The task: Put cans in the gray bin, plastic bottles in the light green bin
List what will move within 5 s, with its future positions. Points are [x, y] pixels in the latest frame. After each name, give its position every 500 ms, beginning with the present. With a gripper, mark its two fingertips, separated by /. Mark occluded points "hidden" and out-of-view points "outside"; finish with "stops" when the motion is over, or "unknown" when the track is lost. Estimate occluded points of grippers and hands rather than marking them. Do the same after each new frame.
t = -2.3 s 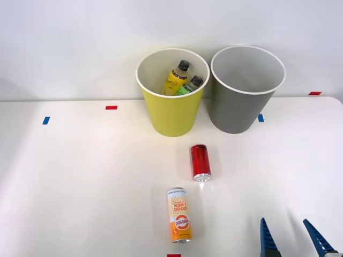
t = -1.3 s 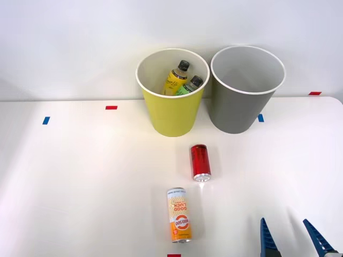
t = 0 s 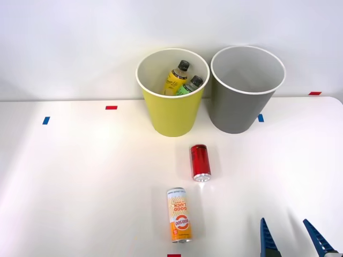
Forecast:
robot's right gripper: [265, 221]/[304, 222] [265, 221]/[304, 222] [264, 223]/[302, 223] [261, 222]/[297, 214] [252, 215]/[288, 209] [242, 212]/[280, 214] [228, 210]/[264, 214] [215, 211]/[252, 216] [217, 213]/[255, 216] [215, 214]/[254, 220] [201, 206]/[238, 221]

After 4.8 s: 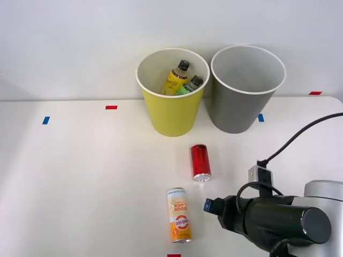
orange and white can: [180, 215] [180, 215] [180, 215] [180, 215] [180, 215] [180, 215] [180, 215] [180, 215] [180, 215] [180, 213] [190, 196]
robot's right gripper: [207, 208]/[244, 221] [195, 205]/[232, 218] [183, 206]/[219, 213] [175, 206]/[213, 210] [168, 208]/[206, 209] [165, 205]/[200, 205] [162, 205]/[198, 205] [159, 203]/[193, 203] [169, 203]/[185, 203] [178, 201]/[178, 201] [183, 182]/[183, 182]

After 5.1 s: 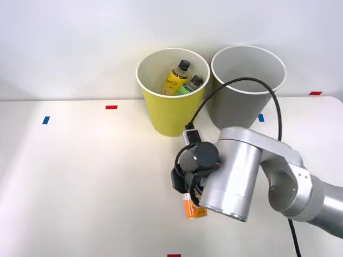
orange and white can: [193, 192] [215, 181] [236, 159] [251, 117] [261, 66] [269, 36] [260, 43] [237, 97] hidden hidden hidden
robot's right gripper: [187, 177]/[188, 177] [209, 166]/[209, 165] [228, 142]/[229, 142] [246, 99]/[246, 99] [262, 41]/[263, 41] [273, 8]/[274, 8] [262, 13]/[266, 14] [247, 13]/[276, 16] [244, 10]/[278, 14] [259, 22]/[295, 23] [275, 49]/[311, 49]

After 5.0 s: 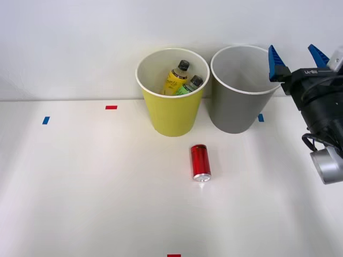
robot's right gripper: [275, 49]/[311, 49] [288, 84]/[319, 90] [285, 115]/[314, 124] [282, 132]/[310, 141] [274, 148]/[304, 156] [257, 170]/[292, 170] [249, 186]/[286, 182] [249, 195]/[286, 190] [248, 214]/[287, 211] [250, 222]/[289, 219] [251, 222]/[290, 219]

